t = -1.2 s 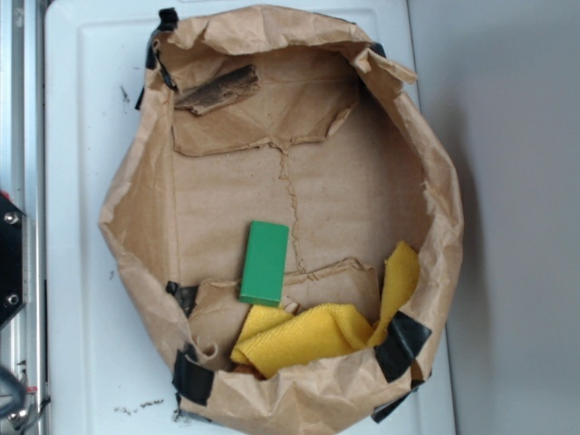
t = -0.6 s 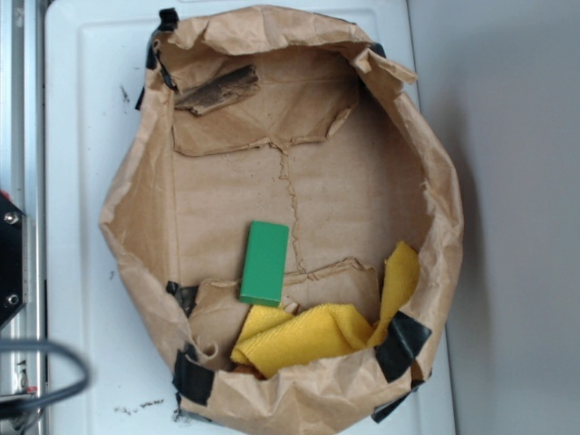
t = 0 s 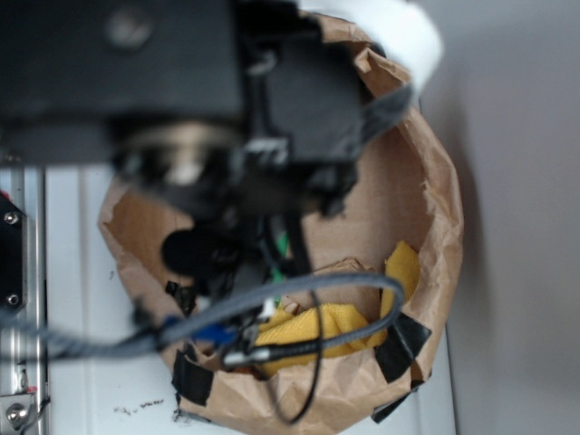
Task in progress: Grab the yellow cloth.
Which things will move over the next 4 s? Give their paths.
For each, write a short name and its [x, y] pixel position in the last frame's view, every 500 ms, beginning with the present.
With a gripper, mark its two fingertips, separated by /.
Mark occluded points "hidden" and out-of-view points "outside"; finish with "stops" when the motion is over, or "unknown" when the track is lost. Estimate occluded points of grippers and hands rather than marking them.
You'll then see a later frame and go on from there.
yellow cloth: [326, 330] [326, 330] [326, 330] [326, 330] [327, 332] [333, 332] [335, 328] [332, 318] [337, 232]
green block: [265, 263] hidden [265, 263] [265, 263] [265, 263] [266, 264] [266, 266] [266, 260] [274, 241]
black robot gripper: [234, 324]/[241, 227] [261, 295]/[269, 198] [278, 278]/[287, 187] [288, 297]/[300, 213] [311, 341]/[323, 262] [336, 357]/[344, 298] [346, 349]/[351, 320] [339, 326]/[342, 308] [349, 223]/[351, 205]

